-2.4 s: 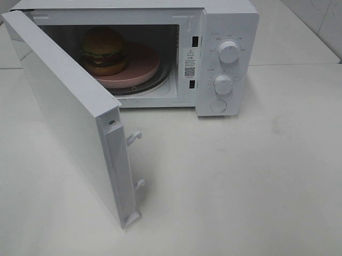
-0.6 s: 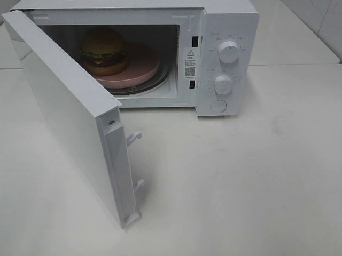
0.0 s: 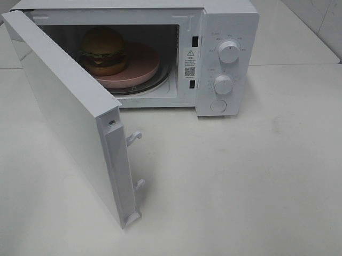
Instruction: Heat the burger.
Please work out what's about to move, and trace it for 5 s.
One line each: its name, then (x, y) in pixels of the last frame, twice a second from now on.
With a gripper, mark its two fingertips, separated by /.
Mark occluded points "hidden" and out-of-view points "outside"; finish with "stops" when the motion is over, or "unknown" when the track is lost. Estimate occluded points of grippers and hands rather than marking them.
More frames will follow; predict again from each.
white microwave door: (68, 110) (68, 110) (68, 110) (68, 110) (68, 110) (79, 105) (96, 92) (109, 77) (111, 69) (111, 65) (111, 65)
left gripper: outside outside outside outside (28, 82)/(31, 88) (43, 82)/(45, 88) (72, 75)/(75, 80) (103, 63)/(105, 68) (125, 54)/(128, 57) (145, 52)/(148, 55) (153, 55)/(156, 58)

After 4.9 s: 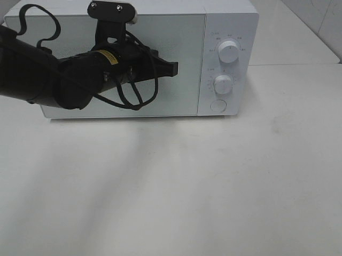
left gripper: (154, 53)/(158, 55) (146, 66)/(150, 69) (151, 109)/(159, 113) (97, 106)/(106, 110) outside outside outside outside outside outside outside

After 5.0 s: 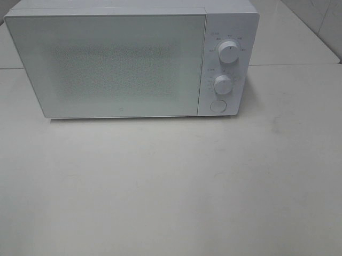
right gripper: outside outside outside outside outside outside (296, 71)/(327, 69) (277, 78)/(308, 79) (245, 89)/(275, 94) (227, 87)/(256, 91) (212, 85)/(241, 86)

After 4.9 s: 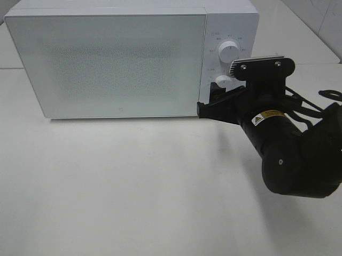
right gripper: (213, 85)/(242, 87) (208, 82)/(237, 83) (208, 81)/(236, 82) (213, 82)/(232, 83) (213, 82)/(232, 83) (214, 81)/(232, 85) (215, 79)/(231, 88) (217, 78)/(230, 89) (219, 77)/(229, 90) (221, 76)/(226, 91) (224, 76)/(223, 93)

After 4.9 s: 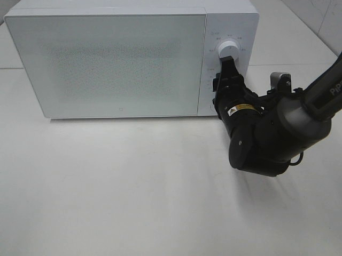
right gripper: (224, 76)/(223, 92) (225, 75)/(221, 94) (226, 75)/(218, 95) (230, 75)/(220, 97) (237, 75)/(227, 100) (242, 72)/(235, 102) (235, 74)/(242, 102) (222, 105)/(237, 113) (213, 163)/(215, 141) (219, 198)/(219, 174) (251, 195)/(266, 163)

